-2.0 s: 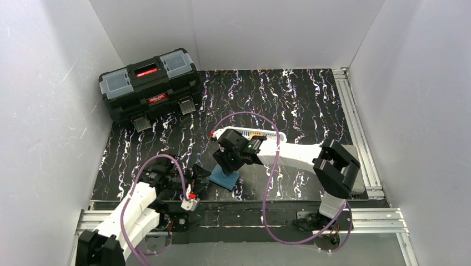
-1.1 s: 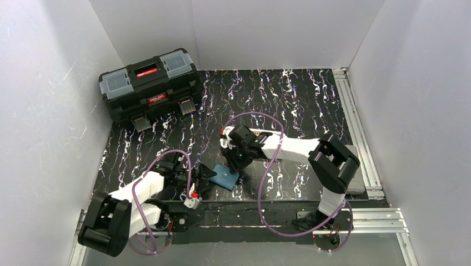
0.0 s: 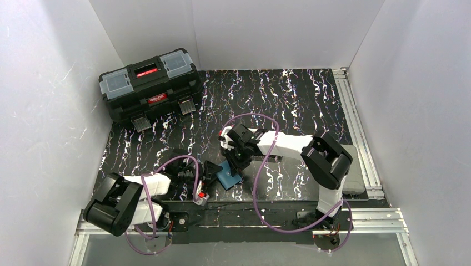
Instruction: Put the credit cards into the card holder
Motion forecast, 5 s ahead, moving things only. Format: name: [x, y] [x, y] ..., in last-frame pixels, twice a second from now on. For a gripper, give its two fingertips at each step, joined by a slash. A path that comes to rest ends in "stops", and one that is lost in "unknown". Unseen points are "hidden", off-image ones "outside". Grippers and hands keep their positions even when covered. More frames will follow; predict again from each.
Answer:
blue card holder: [228, 176] [228, 175] [226, 166] [224, 167] [222, 166] stops
left gripper: [222, 168]/[217, 178] [222, 170]/[218, 176] [220, 164]/[217, 170] [218, 165]/[216, 170] [217, 165]/[215, 169] stops
right gripper: [233, 173]/[238, 171] [231, 173]/[238, 171] [227, 165]/[235, 166] [221, 170]/[230, 174] [219, 168]/[228, 173] [215, 170]/[224, 175] [213, 170]/[222, 174] [212, 169]/[221, 173] [212, 169]/[221, 173] [214, 169]/[221, 173] [216, 167]/[223, 172]

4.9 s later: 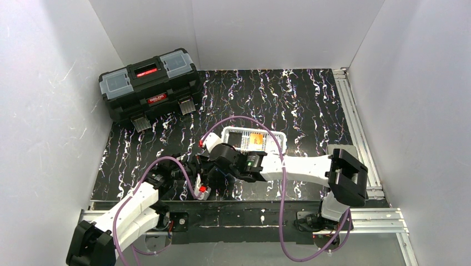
blue card holder: [220, 164] [219, 163] [221, 163] [224, 162] [224, 162] [224, 162] [224, 162] [225, 162] [243, 164] [239, 169] [232, 176]
left gripper: [216, 162]/[213, 166] [217, 160]/[215, 164] [218, 160]/[216, 163] [219, 159]/[216, 163] [219, 159]/[217, 163] [219, 158]/[217, 162] [219, 158]/[217, 162] [220, 158]/[218, 162] [219, 156]/[212, 172] [219, 157]/[211, 175] [219, 159]/[212, 176]
right gripper: [215, 168]/[222, 173] [219, 164]/[227, 171] [230, 156]/[237, 165] [240, 149]/[247, 159] [237, 151]/[244, 160] [233, 152]/[240, 161] [230, 153]/[238, 161] [234, 154]/[239, 159] [241, 158]/[246, 162] [238, 160]/[242, 163] [233, 162]/[237, 163]

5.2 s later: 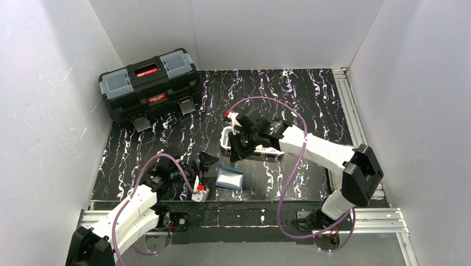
blue card holder: [230, 178] [237, 176] [246, 177] [244, 176] [235, 176] [225, 180] [222, 180] [222, 176] [227, 158] [230, 134] [231, 127]
left gripper: [219, 159]/[212, 177] [217, 159]/[210, 178] [219, 163]/[211, 180] [220, 161]/[212, 179] [218, 161]/[211, 179] [219, 153]/[216, 176] [220, 155]/[220, 175] [220, 158]/[220, 169] [220, 147]/[220, 151] [221, 128]/[220, 131] [222, 122]/[221, 125]
right gripper: [232, 162]/[235, 163] [238, 167]/[240, 167] [247, 172]/[250, 171] [241, 168]/[244, 167] [232, 167]/[235, 167] [225, 167]/[228, 166] [222, 166]/[225, 166] [230, 157]/[240, 157] [243, 147]/[259, 148] [247, 149]/[256, 152] [246, 145]/[254, 148]

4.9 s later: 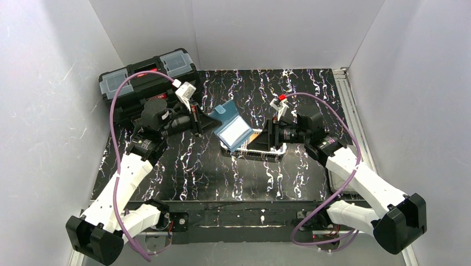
blue card holder: [231, 127] [232, 125] [231, 124] [233, 127] [235, 129] [226, 128] [228, 133] [230, 138] [232, 143] [231, 149] [231, 152]
left gripper: [222, 122]/[221, 125] [223, 121]/[222, 124] [223, 121]/[222, 124] [224, 123]/[223, 126] [221, 125]/[226, 134] [216, 112]/[226, 133] [219, 119]/[227, 135] [222, 126]/[228, 137] [225, 134]/[228, 140] [221, 142]/[224, 146] [218, 145]/[220, 148]
right gripper: [247, 147]/[255, 149] [243, 139]/[249, 142] [242, 135]/[246, 138] [245, 132]/[248, 135] [248, 123]/[251, 128] [238, 121]/[243, 127] [238, 126]/[243, 132] [238, 132]/[242, 136] [238, 138]/[242, 141] [238, 144]/[243, 147] [243, 147]/[247, 150]

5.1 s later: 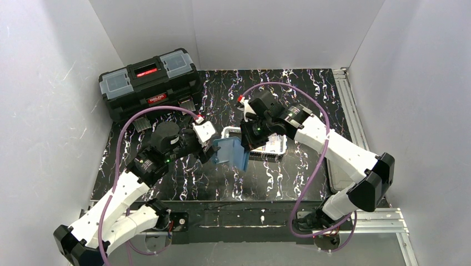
blue card holder: [231, 153] [233, 149] [235, 150] [231, 160] [226, 170] [226, 180] [227, 182] [228, 183] [231, 183] stops
left gripper: [217, 146]/[219, 148] [222, 129]/[231, 149] [227, 137]/[232, 151] [224, 148]/[228, 153] [220, 167]/[223, 171] [215, 179]/[218, 182] [215, 182]/[217, 186] [217, 183]/[218, 188] [220, 183]/[219, 188] stops
right gripper: [244, 148]/[247, 151] [238, 145]/[242, 148] [239, 147]/[243, 149] [239, 157]/[243, 159] [235, 168]/[238, 168] [235, 176]/[238, 176] [235, 179]/[238, 177] [235, 180]/[239, 177] [236, 179]/[246, 173] [243, 177]/[252, 173] [245, 181]/[252, 177]

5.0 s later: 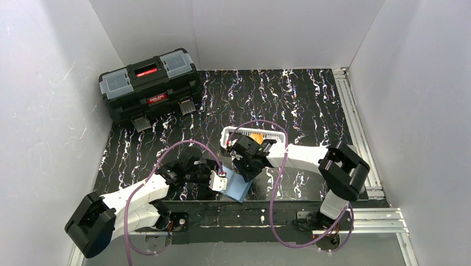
left gripper: [222, 183]/[220, 190] [222, 182]/[221, 188] [224, 164]/[223, 181] [225, 137]/[226, 155] [224, 105]/[227, 113] [222, 102]/[227, 103] [222, 120]/[229, 110] [222, 135]/[233, 117] [223, 137]/[236, 126] [223, 138]/[237, 132] [223, 140]/[237, 139]
right gripper: [245, 181]/[252, 177] [245, 181]/[252, 177] [246, 161]/[254, 158] [250, 140]/[260, 138] [253, 128]/[266, 128] [245, 132]/[259, 131] [244, 135]/[258, 135] [242, 137]/[256, 138] [239, 134]/[252, 135] stops

